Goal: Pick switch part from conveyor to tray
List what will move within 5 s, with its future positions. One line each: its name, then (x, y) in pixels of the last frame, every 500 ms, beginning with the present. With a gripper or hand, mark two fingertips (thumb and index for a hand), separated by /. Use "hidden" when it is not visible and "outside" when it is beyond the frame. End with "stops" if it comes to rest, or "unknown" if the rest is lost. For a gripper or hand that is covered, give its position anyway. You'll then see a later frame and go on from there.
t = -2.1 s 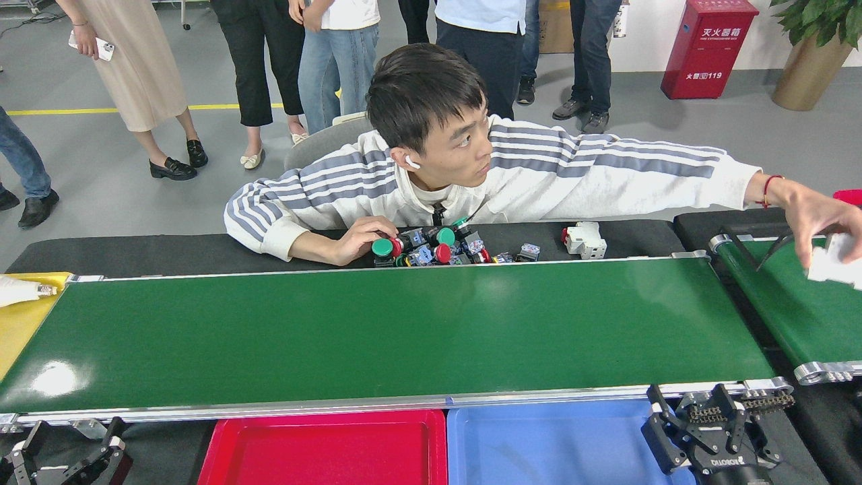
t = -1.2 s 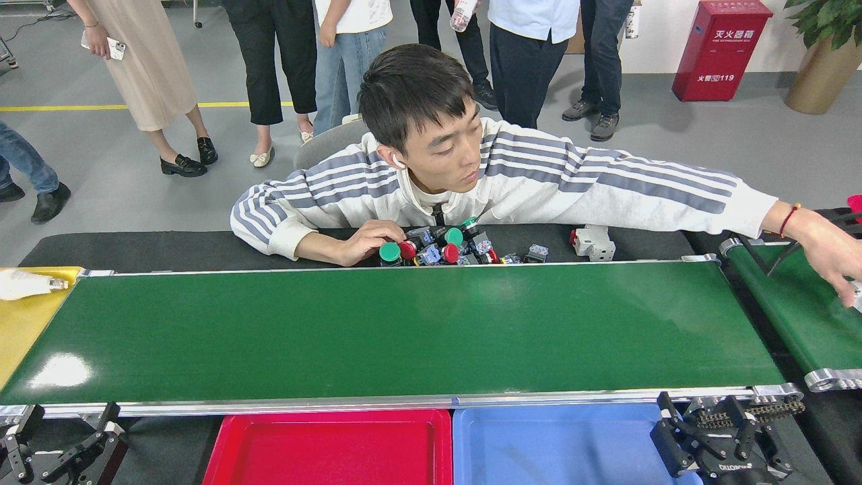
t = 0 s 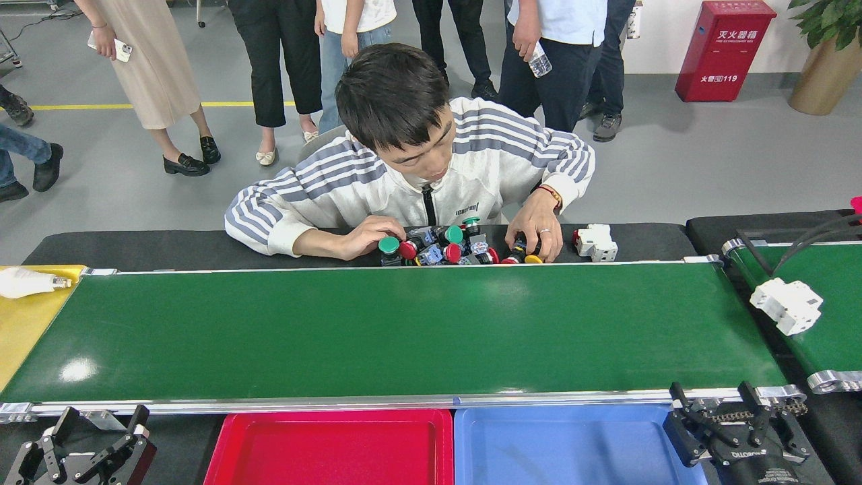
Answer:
white circuit breaker: (787, 306) (736, 326) (706, 328) (687, 331) (681, 339) hidden hidden hidden hidden hidden hidden
white circuit breaker: (595, 244) (600, 245) (607, 244) (611, 244) (612, 244) (613, 245) (613, 245) (613, 245) (613, 245) (616, 246) (624, 248)
red push-button switch: (516, 256) (525, 255) (550, 251) (553, 251) (604, 264) (786, 309) (785, 325) (720, 329) (696, 327) (610, 340) (414, 383)
red push-button switch: (482, 251) (485, 253) (515, 252) (533, 255) (609, 259) (793, 285) (820, 296) (781, 299) (740, 299) (710, 298) (690, 303)
yellow push-button switch: (529, 253) (533, 255) (562, 252) (569, 254) (626, 262) (806, 284) (845, 295) (820, 300) (786, 305) (746, 314) (726, 323)
red push-button switch: hidden (470, 234) (471, 234) (476, 236) (483, 238) (484, 238) (491, 239) (528, 236) (587, 229) hidden (857, 315)
green push-button switch: (474, 233) (488, 231) (503, 223) (497, 230) (499, 240) (496, 238) (499, 238) (528, 233) (576, 224) hidden hidden
green push-button switch: (455, 243) (459, 244) (460, 244) (463, 244) (462, 245) (463, 246) (463, 247) (464, 247) (465, 247) (467, 247) (474, 248)
red push-button switch: (439, 255) (444, 256) (448, 256) (451, 256) (451, 256) (452, 256) (453, 256) (452, 256) (451, 255) (453, 255) (459, 255)
red push-button switch: (416, 244) (420, 244) (423, 244) (426, 244) (426, 244) (427, 245) (427, 245) (426, 245) (427, 244) (431, 244) (439, 244)
green push-button switch: (466, 260) (462, 259) (461, 259) (462, 259) (462, 259) (462, 259) (462, 259) (457, 259) (446, 260) stops
green push-button switch: (391, 252) (394, 252) (397, 252) (399, 252) (400, 252) (401, 252) (401, 252) (401, 252) (401, 252) (404, 252) (411, 251)
hand on the left: (385, 236)/(405, 237) (390, 236)/(411, 237) (416, 226)/(437, 227) (478, 211)/(498, 210) (486, 227)/(509, 232) (489, 229)/(513, 233) (479, 217)/(498, 220) (470, 206)/(482, 203) (474, 214)/(488, 211) (483, 223)/(496, 219) (489, 222)/(502, 218)
hand on the right: (509, 245)/(529, 253) (507, 246)/(510, 258) (527, 243)/(537, 260) (528, 249)/(552, 262) (585, 251)/(623, 265) (753, 260)/(796, 275) (550, 231)/(561, 250) (509, 227)/(529, 243) (673, 248)/(690, 254) (857, 299)/(861, 290) outside
robot's left gripper: (77, 410)/(142, 409) (87, 408)/(150, 412) (89, 405)/(152, 410) (96, 401)/(157, 406) (91, 404)/(153, 408) (91, 405)/(153, 409) (91, 404)/(153, 408) (95, 404)/(156, 408) (96, 403)/(157, 408) (94, 404)/(156, 407) (104, 394)/(165, 399)
robot's right gripper: (742, 389)/(678, 389) (745, 387)/(682, 387) (748, 353)/(688, 350) (692, 327)/(690, 327) (705, 393)/(645, 401) (737, 368)/(678, 363) (748, 373)/(688, 366) (775, 364)/(713, 354) (709, 334)/(701, 332) (645, 316)/(643, 317) (445, 361)/(414, 409)

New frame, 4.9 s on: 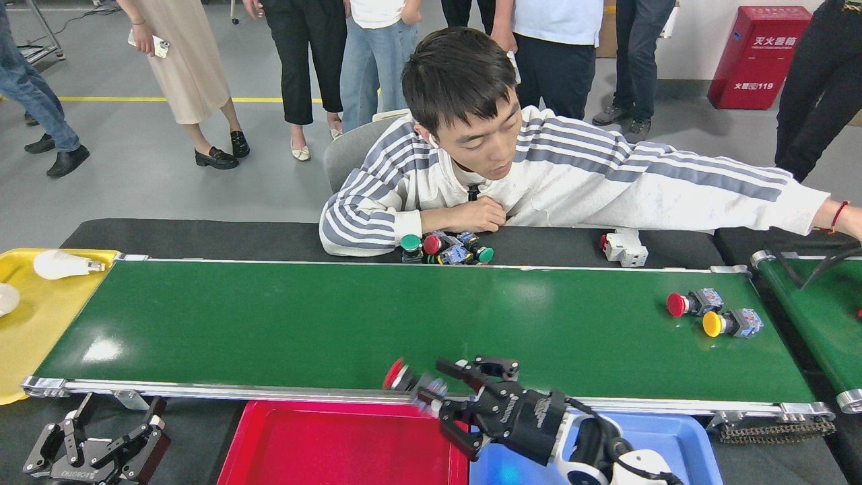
white circuit breaker: (624, 248) (624, 248) (618, 245) (623, 247) (628, 249) (635, 251) stops
red push-button switch: (695, 303) (666, 302) (630, 299) (604, 300) (579, 300) (556, 291) (533, 282) (507, 279) (477, 278) (444, 276) (421, 274)
yellow push-button switch: (731, 323) (702, 322) (666, 319) (638, 320) (611, 321) (580, 311) (555, 302) (491, 322) (388, 436) (361, 473) (364, 473)
red push-button switch: (861, 314) (842, 323) (774, 342) (728, 355) (700, 356) (679, 352) (653, 352) (620, 351) (585, 349) (547, 346) (521, 345)
green push-button switch: hidden hidden (849, 311) (799, 331) (763, 344) (739, 349) (714, 351) (684, 350) (649, 348) (611, 345) (584, 344)
green push-button switch: (474, 248) (473, 248) (471, 248) (649, 249) hidden (857, 327) (812, 348) (769, 358) (732, 355) (692, 350) (665, 350)
red push-button switch: (459, 255) (458, 255) (457, 253) (653, 253) hidden hidden (861, 331) (834, 342) (774, 359) (727, 357) (699, 358)
red push-button switch: (439, 244) (436, 244) (432, 245) (450, 236) (457, 233) (463, 234) (480, 245) (641, 251) hidden (843, 307) (841, 320)
green push-button switch: (450, 259) (449, 259) (446, 257) (466, 256) (474, 256) (481, 256) (485, 257) (650, 255) hidden hidden hidden
green push-button switch: (411, 251) (411, 251) (406, 251) (410, 251) (414, 251) (421, 250) stops
hand on the left: (492, 224)/(505, 220) (478, 216)/(490, 213) (472, 216)/(482, 215) (477, 220)/(489, 220) (485, 222)/(497, 222) (483, 221)/(496, 221) (492, 222)/(505, 222) (498, 222)/(510, 222) (499, 222)/(512, 223) (488, 219)/(502, 220) (488, 218)/(501, 218)
hand on the right: outside (477, 225)/(486, 241) (452, 247)/(477, 262) (630, 241)/(650, 260) (818, 278)/(823, 273) (543, 241)/(551, 253) (469, 243)/(483, 258) (618, 251)/(647, 261) (823, 258)/(833, 255) (542, 249)/(552, 257) (446, 254)/(462, 262)
robot's left gripper: (101, 395)/(162, 399) (107, 395)/(167, 400) (108, 395)/(168, 400) (109, 395)/(169, 401) (126, 389)/(184, 397) (127, 384)/(185, 392) (146, 371)/(201, 379) (141, 376)/(196, 384) (141, 373)/(196, 381) (141, 375)/(196, 383) (153, 368)/(207, 378)
robot's right gripper: (450, 357)/(419, 404) (592, 339)/(551, 359) (743, 398)/(686, 391) (746, 407)/(684, 404) (662, 336)/(607, 339) (623, 315)/(571, 320) (560, 308)/(558, 308) (531, 307)/(530, 307) (423, 388)/(381, 438) (664, 421)/(603, 425) (642, 362)/(583, 359)

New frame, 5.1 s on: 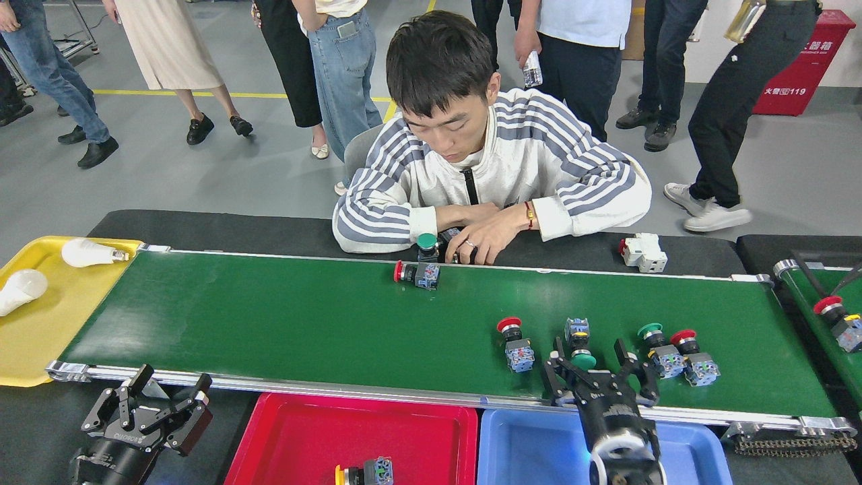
white circuit breaker: (642, 252) (648, 255) (647, 254) (641, 252) (636, 251) (657, 256) (714, 262) (768, 268) (819, 344) (744, 345) (712, 343)
red push-button switch: (416, 273) (396, 273) (367, 271) (337, 271) (307, 271) (297, 265) (302, 254) (271, 254) (229, 258) (183, 265) (161, 262)
yellow push-button switch: (365, 473) (368, 472) (367, 472) (363, 473) (362, 474) (372, 471) (390, 467) (384, 471) (373, 473) (362, 474) (362, 473)
red push-button switch: (516, 345) (475, 342) (399, 338) (364, 337) (333, 336) (331, 347) (368, 392) (364, 445) (352, 449) (340, 454) (341, 453)
green push-button switch: (579, 344) (533, 366) (442, 437) hidden hidden hidden hidden hidden hidden hidden hidden
green push-button switch: (660, 350) (633, 350) (599, 347) (563, 344) (530, 341) (502, 330) (474, 301) (443, 299) (400, 298) (356, 299) (330, 297)
red push-button switch: (694, 358) (668, 358) (631, 355) (595, 350) (560, 348) (531, 341) (493, 340) (445, 408) (434, 465) (425, 471) (425, 470)
red push-button switch: (840, 323) (762, 341) (705, 341) (669, 337) (634, 332) (615, 334) (609, 342) (574, 338) (528, 331) (481, 325) (453, 323)
green push-button switch: hidden (858, 309) (845, 319) (801, 337) (740, 349) (722, 355) (719, 368) (682, 364) (632, 353) (582, 344) (552, 341)
red push-button switch: (447, 243) (449, 249) (495, 248) (665, 232) hidden (858, 311) hidden (772, 346) (720, 334) (667, 321) (637, 319)
green push-button switch: (427, 249) (430, 249) (483, 247) (691, 225) hidden hidden hidden hidden hidden (757, 301) (730, 302)
green push-button switch: hidden (451, 258) (503, 254) (688, 237) hidden hidden hidden hidden hidden (840, 314) (814, 321)
hand on the left: (489, 218)/(502, 218) (482, 216)/(496, 216) outside (492, 222)/(506, 225) (491, 222)/(505, 225) (504, 224)/(518, 227) (533, 227)/(547, 231) (529, 224)/(543, 230) (512, 223)/(526, 227) (494, 222)/(507, 225) (490, 221)/(503, 225)
hand on the right: (447, 257)/(465, 263) (437, 242)/(449, 262) (472, 237)/(488, 258) (648, 222)/(672, 241) outside (621, 238)/(652, 264) (704, 244)/(730, 270) (749, 247)/(768, 266) (792, 315)/(821, 335) (657, 256)/(673, 282) (560, 233)/(571, 247)
robot's left gripper: (153, 368)/(207, 378) (153, 369)/(207, 379) (177, 355)/(231, 369) (295, 356)/(346, 378) (298, 332)/(346, 349) (334, 336)/(335, 336) (345, 376)/(384, 414) (236, 364)/(289, 377) (195, 360)/(251, 370) (291, 320)/(340, 335) (293, 310)/(340, 320)
robot's right gripper: (616, 343)/(562, 342) (548, 332)/(547, 332) (456, 388)/(413, 436) (671, 414)/(616, 414) (647, 358)/(591, 365) (531, 331)/(484, 348) (504, 322)/(503, 323) (455, 407)/(411, 452) (653, 404)/(598, 411) (748, 427)/(684, 421) (575, 335)/(523, 344)

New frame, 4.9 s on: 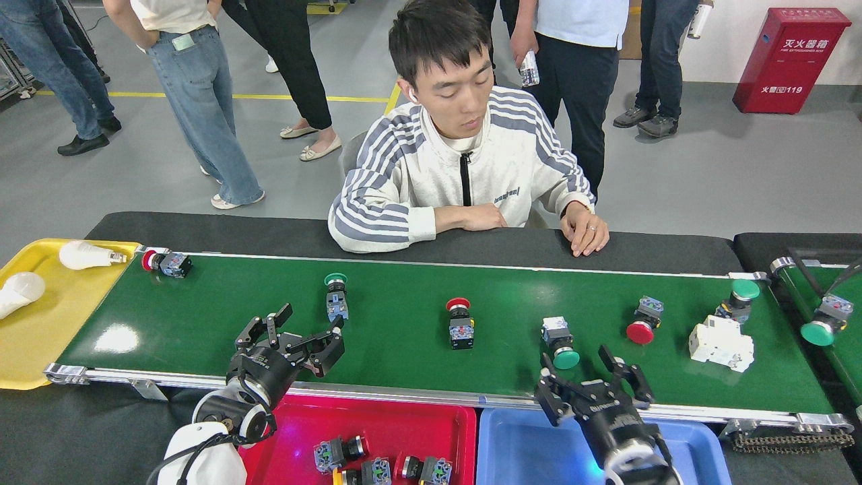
white circuit breaker: (721, 344) (687, 341) (647, 336) (634, 342) (608, 342) (578, 339) (538, 326) (538, 361) (584, 457) (608, 462) (603, 461)
red push-button switch: (167, 263) (145, 262) (110, 267) (109, 269) (116, 266) (118, 265) (119, 265) (85, 282) (74, 288) (96, 277) (87, 281)
green push-button switch: (337, 298) (309, 296) (276, 303) (331, 408) (345, 415) (347, 415) (347, 414) (328, 420) (322, 423) (335, 419) (330, 421)
red push-button switch: (461, 323) (430, 321) (394, 321) (381, 318) (356, 314) (331, 312) (304, 309) (249, 317) (261, 344) (326, 444) (280, 474)
green push-button switch: (559, 342) (530, 338) (448, 375) (403, 415) (405, 423) (407, 422) (406, 421) (387, 424) (382, 426) (394, 425) (390, 426)
red push-button switch: (645, 319) (613, 317) (575, 313) (563, 318) (537, 317) (510, 313) (481, 310) (429, 309) (391, 308) (379, 306) (345, 306)
green push-button switch: (738, 303) (707, 300) (666, 295) (657, 303) (632, 303) (604, 301) (572, 296) (517, 290) (477, 288) (465, 288) (430, 287)
green push-button switch: (827, 319) (776, 326) (735, 321) (729, 333) (704, 333) (674, 331) (643, 327) (585, 318) (544, 314) (532, 316) (496, 314)
hand on the left: (493, 222)/(506, 225) (480, 218)/(492, 223) (455, 206)/(466, 212) outside outside outside outside outside outside (431, 199)/(446, 216) outside
hand on the right: (566, 236)/(575, 253) (540, 226)/(555, 229) (439, 222)/(454, 224) outside outside outside outside outside outside (447, 181)/(423, 179) outside
robot's left gripper: (293, 309)/(341, 320) (287, 303)/(327, 306) (277, 304)/(281, 304) (303, 402)/(343, 443) (239, 383)/(292, 404) (234, 349)/(287, 370) (257, 317)/(305, 329) (244, 315)/(280, 316) (269, 337)/(272, 338) (308, 406)/(348, 450) (192, 386)/(244, 407)
robot's right gripper: (602, 350)/(548, 358) (532, 325)/(527, 326) (467, 365)/(417, 400) (563, 385)/(509, 410) (739, 414)/(675, 411) (631, 346)/(580, 363) (547, 320)/(533, 326) (519, 325)/(517, 326) (627, 405)/(581, 438) (748, 411)/(682, 406) (762, 417)/(694, 410)

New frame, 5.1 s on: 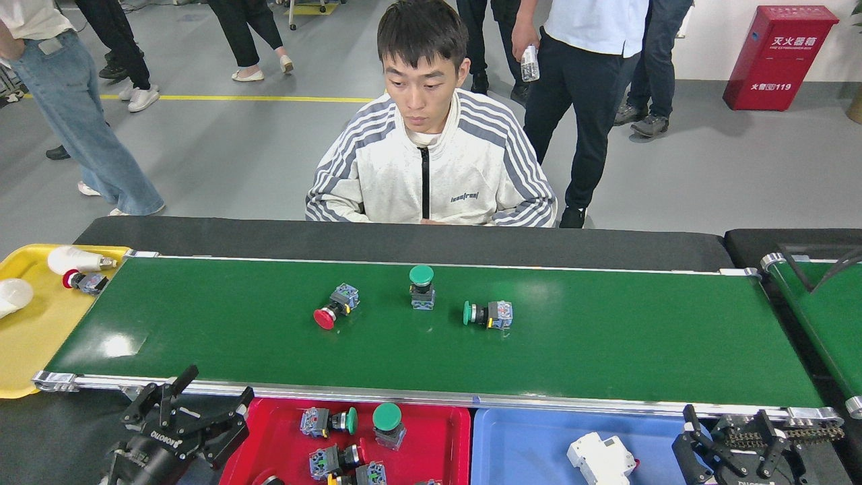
white circuit breaker: (602, 461) (577, 452) (569, 449) (576, 450) (587, 454) (591, 455) (586, 454) (568, 449) (552, 441) (525, 432) (546, 439)
red push-button switch: (85, 282) (35, 307) (23, 315) (36, 309) (54, 298) (62, 294) (53, 297) (24, 315) (3, 332) hidden hidden
yellow push-button switch: (358, 477) (338, 481) (332, 482) (338, 481) (347, 480) (351, 480) (347, 481) (334, 482) (324, 484) hidden (323, 484)
red push-button switch: (337, 459) (312, 470) (306, 471) (312, 469) (322, 466) (328, 466) (324, 467) (309, 473) (297, 478) (275, 483) (295, 479)
green push-button switch: (329, 422) (302, 433) (295, 435) (302, 432) (312, 426) (318, 422) (313, 423) (296, 431) (279, 438) (253, 454) (274, 440)
red push-button switch: (269, 481) hidden hidden hidden hidden (252, 484) (248, 484) hidden hidden hidden hidden
green push-button switch: (389, 426) (363, 431) (357, 432) (364, 430) (374, 428) (378, 428) (374, 428) (357, 432) (340, 436) (316, 445) (336, 437)
red push-button switch: (337, 306) (273, 316) (237, 321) (250, 341) (280, 390) (294, 456) (289, 461) (276, 466) (262, 474) (239, 482) (258, 475)
green push-button switch: (422, 287) (358, 292) (322, 295) (303, 294) (288, 290) (266, 288) (228, 292) (176, 304) (123, 316) (66, 340) (114, 322)
green push-button switch: (488, 314) (425, 314) (389, 315) (369, 315) (352, 314) (328, 314) (292, 315) (240, 323) (205, 325) (137, 343) (162, 317)
robot's left gripper: (198, 371)/(249, 392) (224, 331)/(269, 348) (221, 322)/(264, 329) (245, 323)/(248, 323) (259, 404)/(300, 436) (195, 404)/(249, 414) (128, 352)/(187, 350) (147, 322)/(199, 317) (122, 323)/(167, 313) (64, 340)/(81, 334) (118, 315)/(127, 313)
robot's right gripper: (761, 416)/(693, 410) (742, 411)/(677, 412) (730, 409)/(668, 413) (726, 409)/(666, 414) (747, 409)/(685, 411) (755, 408)/(691, 409) (754, 405)/(690, 407) (752, 399)/(688, 402) (733, 380)/(672, 391) (683, 350)/(627, 366) (698, 360)/(640, 374)

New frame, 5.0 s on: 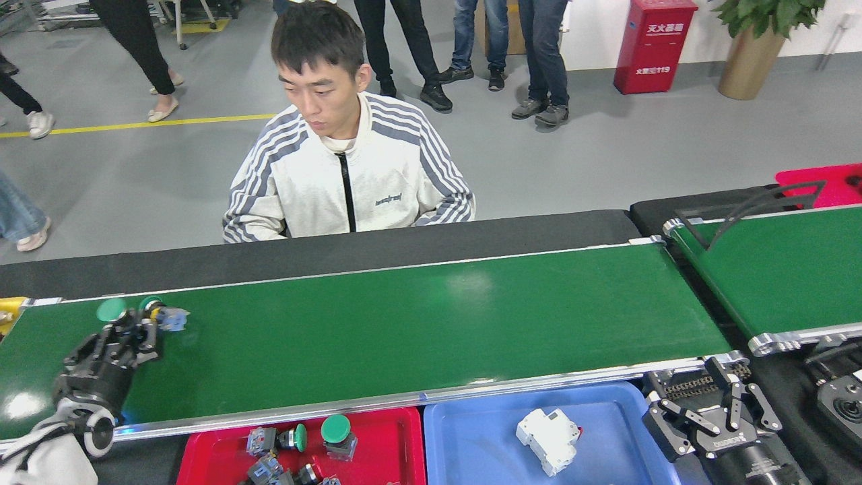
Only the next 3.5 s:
white circuit breaker: (548, 439) (565, 447) (577, 451) (583, 453) stops
red push-button switch: hidden (17, 318) (31, 309) (42, 302) stops
yellow push-button switch: (323, 484) (332, 483) (341, 481) stops
red push-button switch: (296, 478) (307, 475) (316, 472) stops
green push-button switch: (276, 439) (292, 434) (304, 429) (308, 426) stops
green push-button switch: (338, 437) (354, 433) (364, 431) (369, 430) stops
red push-button switch: (260, 474) (270, 472) (279, 468) (283, 463) stops
green push-button switch: (119, 321) (257, 441) (302, 444) (317, 426) stops
green push-button switch: (164, 315) (169, 310) (160, 303) (140, 299) (116, 299) (91, 298) (57, 299) (17, 329)
hand on the left: outside outside outside outside outside outside (211, 209)/(218, 217) (59, 287)/(15, 323)
robot's left gripper: (132, 313)/(140, 312) (288, 438)/(312, 460) (257, 430)/(306, 458) (125, 418)/(187, 420) (100, 403)/(163, 403) (70, 406)/(136, 402) stops
robot's right gripper: (705, 362)/(647, 375) (738, 369)/(677, 378) (739, 372)/(678, 380) (740, 377)/(678, 385) (766, 392)/(699, 389) (768, 393)/(701, 390) (775, 402)/(708, 396) (778, 393)/(709, 387)

